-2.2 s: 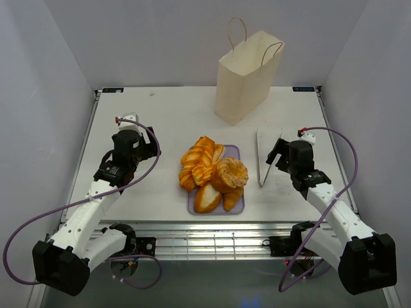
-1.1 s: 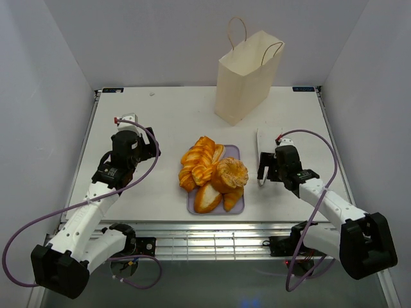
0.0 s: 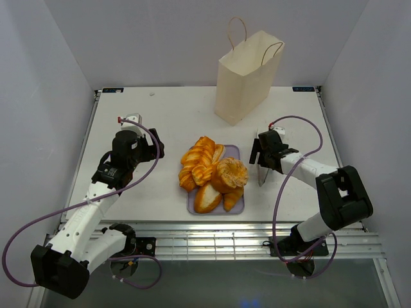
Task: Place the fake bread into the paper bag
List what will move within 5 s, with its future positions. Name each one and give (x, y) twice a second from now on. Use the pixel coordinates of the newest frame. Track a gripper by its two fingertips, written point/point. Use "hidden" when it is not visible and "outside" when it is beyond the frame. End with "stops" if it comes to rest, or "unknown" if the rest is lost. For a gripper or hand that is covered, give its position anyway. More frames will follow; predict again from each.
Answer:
robot's right gripper: (255, 160)/(274, 163) (255, 161)/(274, 164) (255, 160)/(273, 164) (257, 159)/(273, 162) (257, 159)/(272, 162) (259, 161)/(272, 163) (260, 161)/(274, 162) (263, 159)/(277, 160) (263, 154)/(277, 154) (262, 154)/(276, 153) (263, 167)/(275, 165)

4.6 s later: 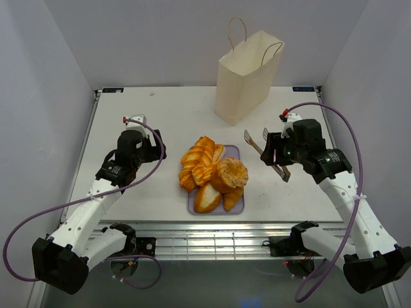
metal tongs: (268, 154) (270, 165) (270, 176) (268, 186) (266, 190) (264, 189) (265, 187) (266, 177) (266, 168) (264, 157) (257, 125)
round seeded ring bread: (229, 175) (229, 175) (229, 175) (229, 175) (229, 175) (229, 175) (229, 174) (229, 168) (230, 160) (227, 150) (220, 115)
robot's right gripper: (262, 157)/(275, 155) (264, 169)/(276, 167) (264, 181)/(276, 178) (262, 189)/(274, 187) (260, 194)/(270, 192) (258, 193)/(266, 192) (259, 191)/(264, 191) (260, 178)/(264, 177) (260, 172)/(264, 171) (259, 161)/(261, 160) (253, 128)/(255, 128)

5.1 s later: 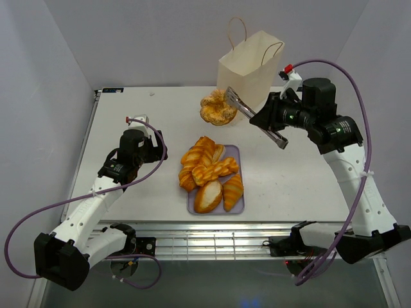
metal tongs: (256, 117) (251, 75) (265, 63) (272, 59) (268, 62) (269, 62) (266, 71) (253, 107) (246, 157) (243, 167) (234, 178)
round seeded ring bread: (218, 108) (215, 62) (234, 49) (242, 44) (239, 62) hidden hidden hidden hidden hidden hidden
robot's right gripper: (251, 120)/(254, 119) (246, 78)/(250, 78) (260, 65)/(263, 65) (267, 61)/(270, 61) (263, 65)/(271, 66) (264, 65)/(272, 66) (262, 71)/(271, 71) (249, 113)/(257, 110) (242, 164)/(250, 160) (240, 170)/(248, 166) (233, 186)/(241, 178)

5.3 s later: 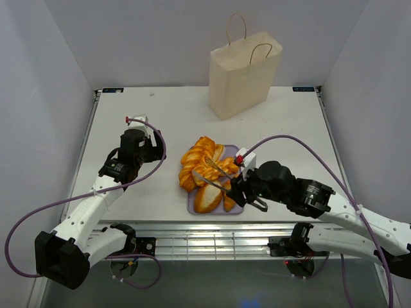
metal tongs: (229, 185) (223, 190) (219, 192) (215, 193) (215, 191) (217, 188) (223, 183) (234, 173) (242, 153) (240, 90) (246, 60)
flat twisted pastry: (215, 171) (215, 171) (215, 171) (215, 171) (216, 169) (218, 166) (222, 164) (226, 154) (229, 130) (224, 66) (230, 38)
robot's right gripper: (226, 193)/(235, 183) (223, 199)/(233, 188) (219, 203)/(228, 192) (216, 204)/(226, 192) (220, 200)/(228, 192) (224, 196)/(229, 190) (229, 189)/(233, 185) (233, 179)/(238, 175) (239, 154)/(244, 151) (236, 89)/(242, 87) (244, 55)/(249, 53)

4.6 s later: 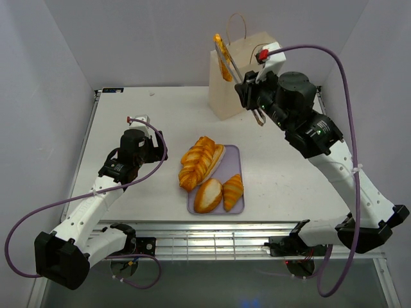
metal tongs: (240, 82) (246, 57) (258, 48) (268, 49) (276, 49) (274, 50) (273, 45) (259, 73) (250, 128) (242, 168) (237, 173)
flat twisted pastry: (223, 58) (231, 35) (243, 31) (252, 35) (261, 38) hidden hidden hidden hidden hidden hidden
robot's right gripper: (237, 85)/(242, 83) (244, 55)/(250, 53) (253, 53)/(258, 51) (268, 51)/(272, 51) (274, 53)/(278, 53) (270, 55)/(279, 53) (268, 50)/(277, 49) (256, 76)/(265, 73) (240, 147)/(247, 143) (238, 174)/(245, 173) (233, 174)/(240, 173)

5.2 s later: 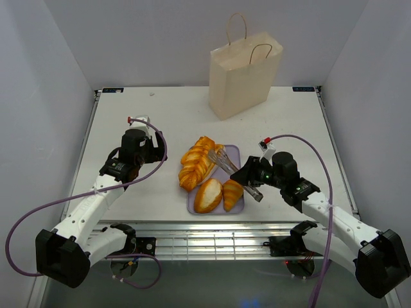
metal tongs: (235, 175) (229, 177) (228, 178) (227, 179) (225, 177) (224, 175) (225, 168) (229, 144) (236, 96) (261, 57) (263, 52)
large braided loaf: (196, 164) (196, 164) (196, 164) (196, 164) (196, 164) (195, 165) (195, 159) (199, 132) (208, 73) (244, 30) (249, 27)
robot's right gripper: (231, 176)/(237, 176) (226, 179)/(233, 179) (225, 180)/(232, 181) (222, 181)/(230, 182) (220, 178)/(227, 180) (220, 178)/(225, 179) (222, 172)/(226, 173) (224, 158)/(228, 158) (234, 95)/(238, 96) (261, 56)/(265, 58) (259, 52)/(263, 54)

